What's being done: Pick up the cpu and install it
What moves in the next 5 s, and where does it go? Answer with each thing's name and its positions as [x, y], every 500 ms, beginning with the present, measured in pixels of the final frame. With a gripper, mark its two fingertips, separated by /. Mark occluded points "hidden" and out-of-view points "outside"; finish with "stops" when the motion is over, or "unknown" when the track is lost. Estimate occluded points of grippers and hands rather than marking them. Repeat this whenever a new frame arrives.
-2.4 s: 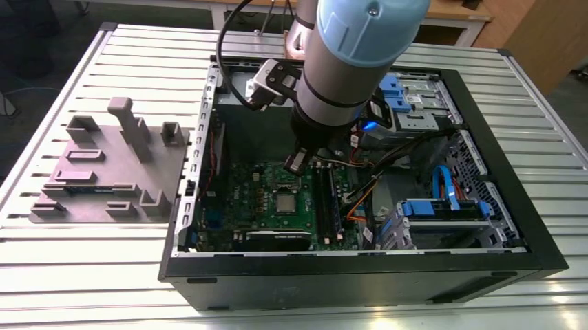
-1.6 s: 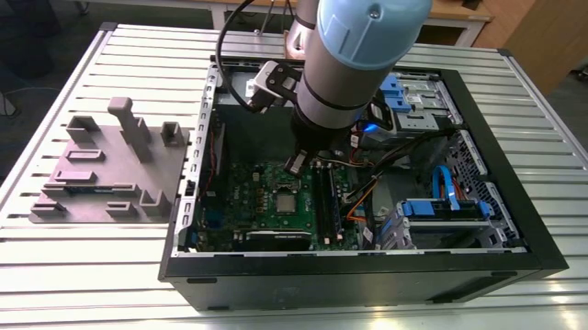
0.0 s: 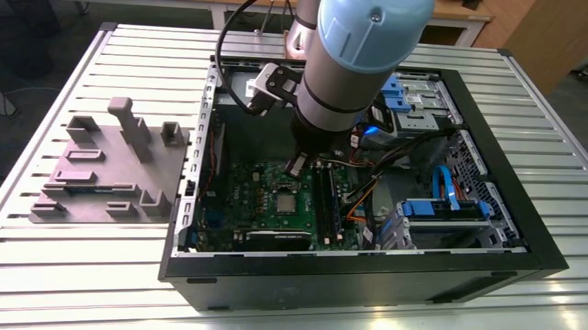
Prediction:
metal CPU socket load plate: [287, 180] [287, 180] [287, 181] [287, 182] [287, 182] [287, 184] [286, 199] [286, 204] stops
gripper: [304, 165]/[304, 165] [304, 166]/[304, 166] [304, 167]/[304, 167] [304, 168]/[304, 168] [304, 169]/[304, 169] [304, 170]/[304, 170] [304, 171]/[304, 171] [304, 171]/[304, 171] [304, 171]/[304, 171] [303, 172]/[303, 173] [302, 179]/[302, 179]

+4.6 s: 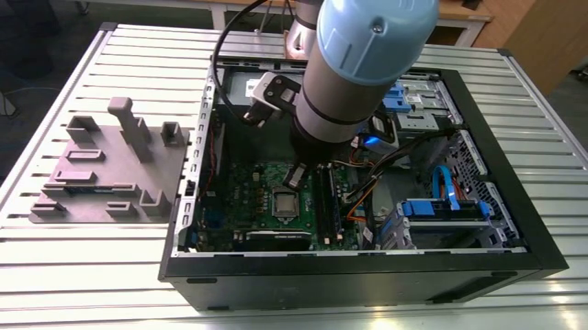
gripper: [303, 173]/[303, 174] [302, 180]/[302, 180] [302, 181]/[302, 181] [302, 181]/[302, 181] [302, 181]/[302, 181] [305, 181]/[305, 181] [309, 179]/[309, 179] [313, 176]/[313, 176] [314, 170]/[314, 171] [316, 168]/[316, 168] [316, 164]/[316, 164]

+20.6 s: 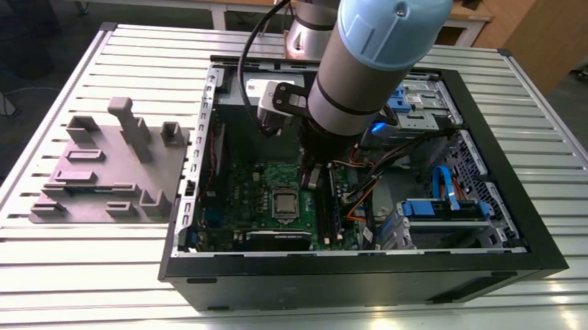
thin metal socket lever: [300, 181] [300, 182] [300, 183] [300, 185] [300, 186] [300, 187] [300, 189] [300, 190] stops
gripper: [306, 178]/[306, 178] [306, 178]/[306, 178] [306, 179]/[306, 179] [306, 182]/[306, 182] [306, 185]/[306, 185] [306, 188]/[305, 188] [306, 190]/[305, 190] [305, 193]/[305, 193] [305, 195]/[305, 195] [305, 197]/[305, 197] [304, 200]/[304, 200]

